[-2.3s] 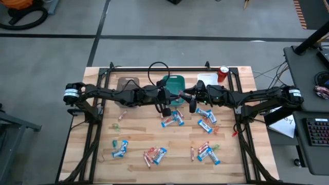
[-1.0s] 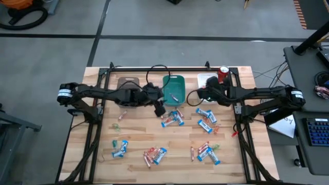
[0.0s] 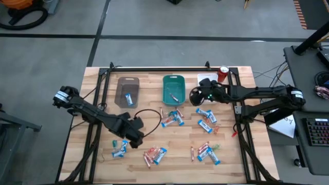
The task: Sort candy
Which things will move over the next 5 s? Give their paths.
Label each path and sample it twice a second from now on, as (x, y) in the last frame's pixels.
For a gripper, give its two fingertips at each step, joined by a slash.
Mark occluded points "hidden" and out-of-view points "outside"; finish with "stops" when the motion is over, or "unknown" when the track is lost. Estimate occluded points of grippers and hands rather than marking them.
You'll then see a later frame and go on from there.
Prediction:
robot's left gripper: (134, 128)/(136, 132) (124, 134)/(125, 136) (124, 137)/(125, 138) (124, 134)/(124, 135) (125, 135)/(126, 136) (118, 130)/(120, 132) (114, 126)/(119, 130) (114, 126)/(119, 130) (116, 128)/(119, 130) (124, 131)/(124, 131) (139, 130)/(139, 130)
robot's right gripper: (191, 92)/(195, 89) (190, 95)/(194, 91) (190, 95)/(194, 92) (190, 95)/(194, 92) (190, 95)/(194, 92) (190, 95)/(193, 92) (190, 96)/(193, 92) (190, 96)/(193, 92) (190, 96)/(193, 92) (190, 96)/(193, 92) (189, 100)/(192, 96)

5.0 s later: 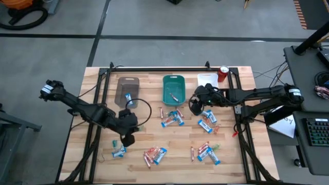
green wrapped candy: (141, 128) (148, 116) (154, 105) (161, 97) (169, 96) (172, 97) (173, 99) (175, 101) (175, 102) stops
robot's left gripper: (139, 130)/(139, 130) (151, 114)/(151, 114) (155, 104)/(155, 104) (157, 96)/(157, 96) (167, 98)/(167, 98) (172, 99)/(172, 99) (175, 103)/(175, 103) (174, 103)/(174, 103) (171, 106)/(171, 106) (174, 106)/(174, 106) (175, 107)/(175, 107)
robot's right gripper: (189, 100)/(192, 96) (189, 100)/(191, 95) (186, 98)/(187, 93) (185, 89)/(187, 84) (178, 94)/(178, 88) (177, 98)/(177, 92) (176, 102)/(176, 96) (177, 101)/(176, 97) (178, 104)/(177, 97) (177, 106)/(176, 99) (176, 108)/(174, 101)

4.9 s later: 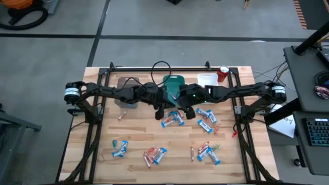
green wrapped candy: (176, 104) (176, 104) (177, 103) hidden hidden hidden (207, 85) hidden (207, 85) stops
robot's left gripper: (175, 107)/(175, 107) (174, 106)/(174, 106) (170, 103)/(170, 104) (161, 96)/(161, 97) (161, 96)/(161, 97) (159, 95)/(159, 97) (150, 81)/(150, 82) (150, 94)/(150, 95) (147, 119)/(147, 120) (144, 125)/(144, 126) (139, 111)/(139, 112)
robot's right gripper: (176, 108)/(174, 101) (176, 106)/(176, 105) (180, 101)/(179, 101) (204, 77)/(204, 77) (211, 77)/(212, 77) (206, 79)/(210, 76) (190, 76)/(193, 73) (188, 102)/(190, 99) (196, 124)/(198, 121) (208, 124)/(212, 120) (206, 129)/(209, 126)

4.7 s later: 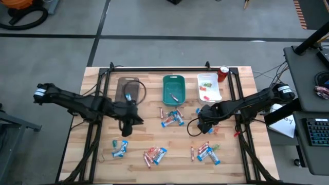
blue candy bar: (205, 126) hidden hidden hidden hidden (172, 118) hidden hidden hidden hidden hidden
robot's left gripper: (143, 121)/(143, 123) (136, 108)/(136, 110) (141, 110)/(141, 111) (154, 114)/(154, 116) (161, 112)/(161, 119) (171, 115)/(171, 122) (169, 115)/(169, 116) (129, 84)/(129, 85) (125, 82)/(127, 84) (139, 92)/(141, 96) (145, 101)/(146, 105)
robot's right gripper: (206, 125)/(209, 122) (206, 131)/(209, 127) (203, 129)/(204, 128) (179, 118)/(179, 117) (166, 114)/(167, 114) (166, 116)/(166, 115) (166, 117)/(168, 112) (170, 114)/(174, 108) (172, 115)/(176, 110) (187, 124)/(192, 121) (200, 126)/(206, 122)

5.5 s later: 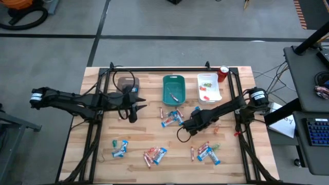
orange wrapped candy: hidden hidden (181, 90) hidden hidden (212, 95) stops
robot's left gripper: (146, 101)/(147, 105) (145, 108)/(145, 112) (145, 116)/(145, 120) (147, 109)/(147, 113) (146, 105)/(147, 108) (142, 108)/(143, 111) (123, 119)/(125, 121) (121, 115)/(124, 118) (121, 116)/(125, 119) (122, 117)/(125, 119) (125, 121)/(125, 121)
robot's right gripper: (201, 126)/(203, 124) (194, 121)/(194, 120) (182, 94)/(182, 94) (205, 83)/(205, 83) (213, 84)/(215, 84) (209, 87)/(211, 86) (200, 90)/(203, 88) (199, 92)/(201, 90) stops

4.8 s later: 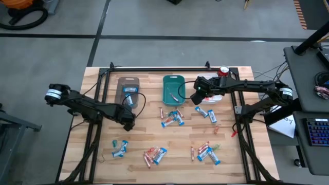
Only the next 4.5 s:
pink candy roll: hidden (143, 121) (151, 114) (156, 108) (157, 107) (157, 107) hidden hidden hidden (176, 87)
robot's left gripper: (123, 118)/(124, 119) (136, 123)/(136, 124) (153, 112)/(153, 112) (154, 108)/(154, 108) (155, 108)/(156, 109) (154, 106)/(155, 109) (149, 103)/(150, 107) (144, 96)/(145, 99) (144, 100)/(145, 102) (138, 117)/(138, 119)
robot's right gripper: (198, 93)/(200, 92) (191, 96)/(193, 94) (164, 104)/(165, 101) (158, 111)/(159, 104) (152, 109)/(153, 105) (154, 103)/(154, 102) (174, 85)/(174, 84) (179, 78)/(181, 76) (176, 86)/(178, 83) (179, 112)/(180, 108)

